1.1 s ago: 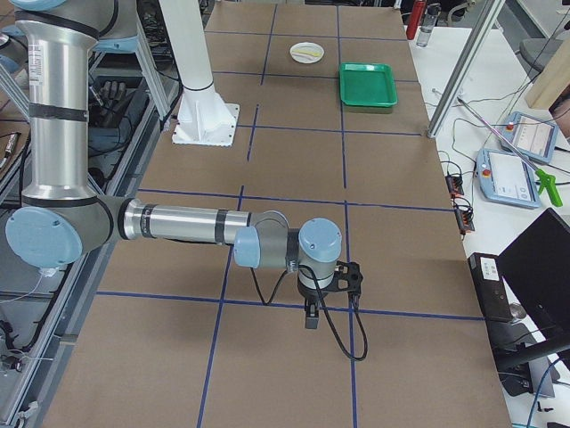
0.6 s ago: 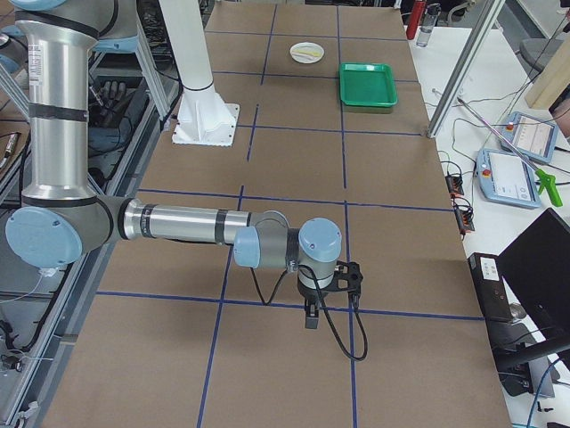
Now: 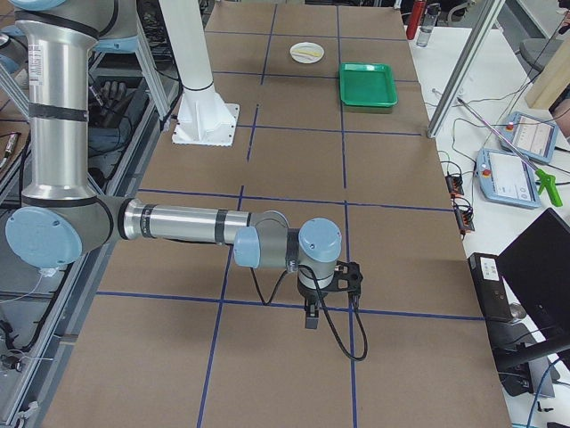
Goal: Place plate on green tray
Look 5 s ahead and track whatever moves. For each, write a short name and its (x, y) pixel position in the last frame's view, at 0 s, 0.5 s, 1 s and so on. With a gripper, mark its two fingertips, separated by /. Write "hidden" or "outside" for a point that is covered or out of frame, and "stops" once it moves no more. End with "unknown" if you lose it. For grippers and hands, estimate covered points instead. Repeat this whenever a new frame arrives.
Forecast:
white plate with yellow utensil: (306, 53) (306, 53) (306, 53) (306, 53) (306, 53) (307, 53) (309, 53) (317, 56) (331, 62) (346, 67) (356, 72)
right gripper: outside outside (305, 20)/(305, 16) (307, 27)/(307, 23) (308, 37)/(308, 34) (310, 45)/(310, 43) (311, 45)/(311, 43) (317, 47)/(317, 46) (330, 52)/(330, 50) (344, 57)/(344, 55) (353, 62)/(353, 60)

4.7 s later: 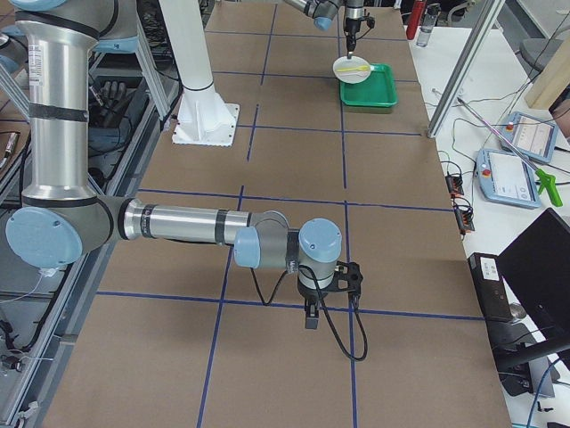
white plate with yellow utensil: (352, 70) (359, 75) (366, 80) (368, 82) stops
right gripper: (349, 59)/(349, 57) (356, 64)/(356, 62) (362, 69)/(362, 67) (361, 64)/(361, 62) (358, 56)/(357, 52) (355, 51)/(354, 46) outside outside outside outside outside

